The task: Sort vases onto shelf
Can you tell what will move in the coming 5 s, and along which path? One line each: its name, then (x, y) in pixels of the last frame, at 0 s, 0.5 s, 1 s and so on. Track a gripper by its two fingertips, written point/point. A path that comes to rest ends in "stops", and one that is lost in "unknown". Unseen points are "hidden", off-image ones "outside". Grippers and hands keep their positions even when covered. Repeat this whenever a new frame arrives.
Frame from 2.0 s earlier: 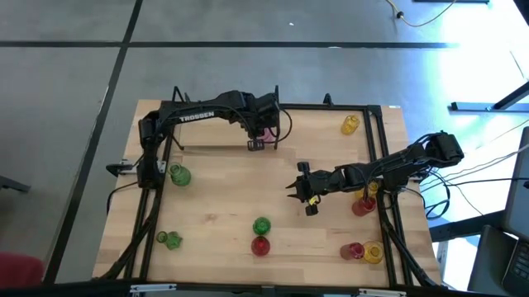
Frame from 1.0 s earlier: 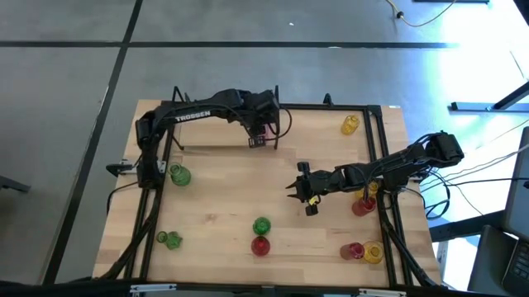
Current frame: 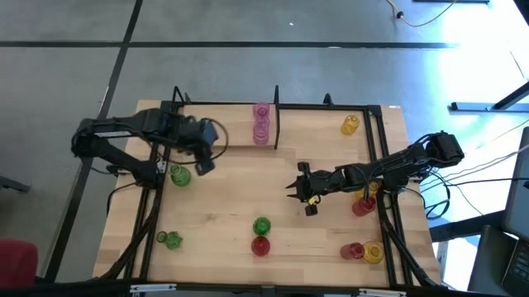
light green ribbed vase: (179, 174) (179, 174) hidden hidden hidden hidden (208, 167) (221, 144) (231, 127) (234, 112) (238, 111)
robot's left gripper: (209, 146)/(212, 153) (186, 167)/(190, 173) (177, 171)/(181, 177) (176, 170)/(180, 176) (184, 173)/(185, 175) (187, 172)/(188, 174) (200, 160)/(201, 162) (212, 138)/(213, 140) (227, 121)/(227, 123) (231, 106)/(232, 108) (237, 99)/(237, 101)

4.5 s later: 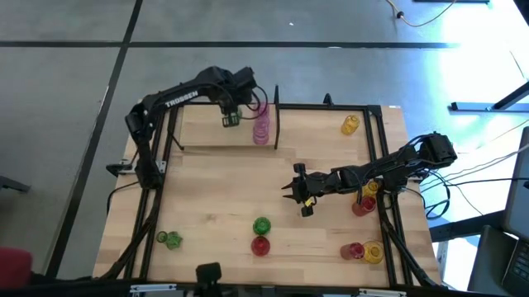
robot's left gripper: (231, 106)/(232, 108) (237, 99)/(237, 101) (239, 103)/(240, 105) (242, 100)/(243, 106) (243, 99)/(244, 105) (239, 98)/(241, 105) (228, 113)/(230, 120) (208, 156)/(210, 163) (193, 199)/(196, 207) (169, 223)/(174, 228) (163, 233)/(169, 237)

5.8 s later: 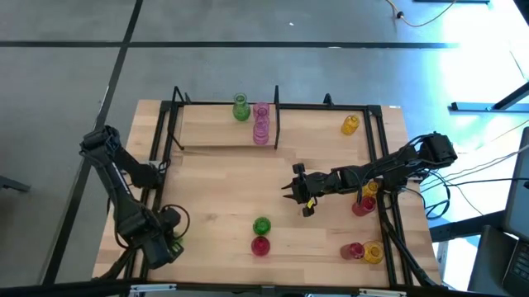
green star-shaped vase: (169, 239) (171, 238) (177, 235) (204, 215) (228, 181) (238, 146) (241, 128) (243, 124) (243, 121) stops
robot's left gripper: (161, 239)/(167, 244) (164, 235)/(168, 241) (171, 231)/(171, 232) (196, 210)/(196, 212) (220, 174)/(220, 176) (230, 137)/(230, 138) (233, 123)/(233, 124) (240, 119)/(240, 121) (240, 116)/(240, 118) stops

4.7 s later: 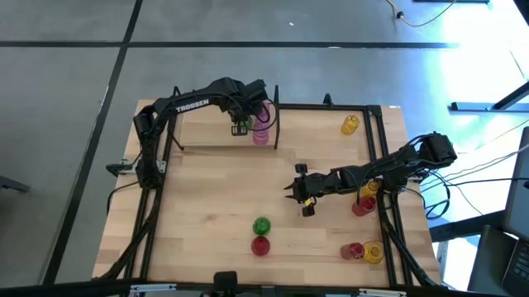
dark green round vase: (261, 226) (261, 226) (261, 226) (261, 226) (261, 226) (261, 226) (261, 226) (261, 226) (262, 226) (262, 223) (256, 209)
robot's left gripper: (242, 115)/(242, 116) (242, 111)/(242, 116) (241, 109)/(241, 114) (242, 112)/(242, 118) (254, 158)/(254, 164) (258, 194)/(258, 200) (264, 216)/(264, 222) (263, 219)/(263, 225) (262, 218)/(262, 224) (263, 221)/(263, 221) (260, 209)/(260, 210)

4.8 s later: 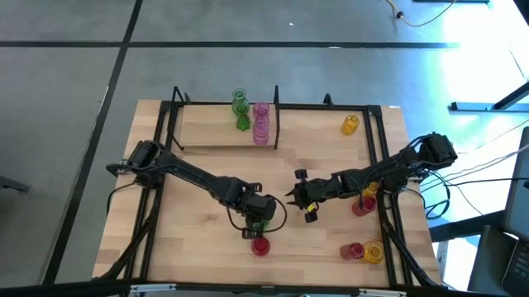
dark green round vase: (260, 220) (250, 192) (247, 164) (243, 139) (241, 131) stops
robot's left gripper: (262, 216)/(262, 217) (252, 190)/(252, 190) (247, 156)/(247, 157) (242, 136)/(242, 136) (239, 133)/(240, 134) (240, 129)/(240, 130) (244, 130)/(244, 131) (244, 130)/(244, 131) (242, 125)/(243, 129) (242, 126)/(243, 130) (245, 152)/(246, 157)

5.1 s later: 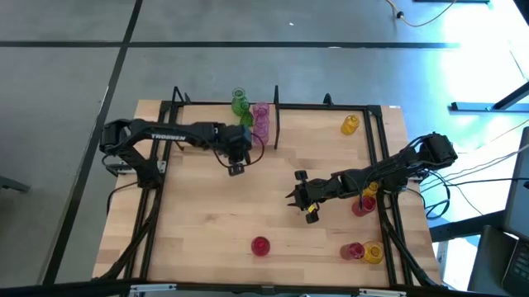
robot's left gripper: (243, 153)/(244, 157) (245, 145)/(246, 149) (245, 141)/(247, 145) (249, 148)/(250, 153) (256, 202)/(256, 207) (263, 231)/(263, 236) (273, 245)/(273, 252) (259, 238)/(260, 248) (261, 238)/(263, 247) (261, 240)/(262, 246) (261, 242)/(261, 243)

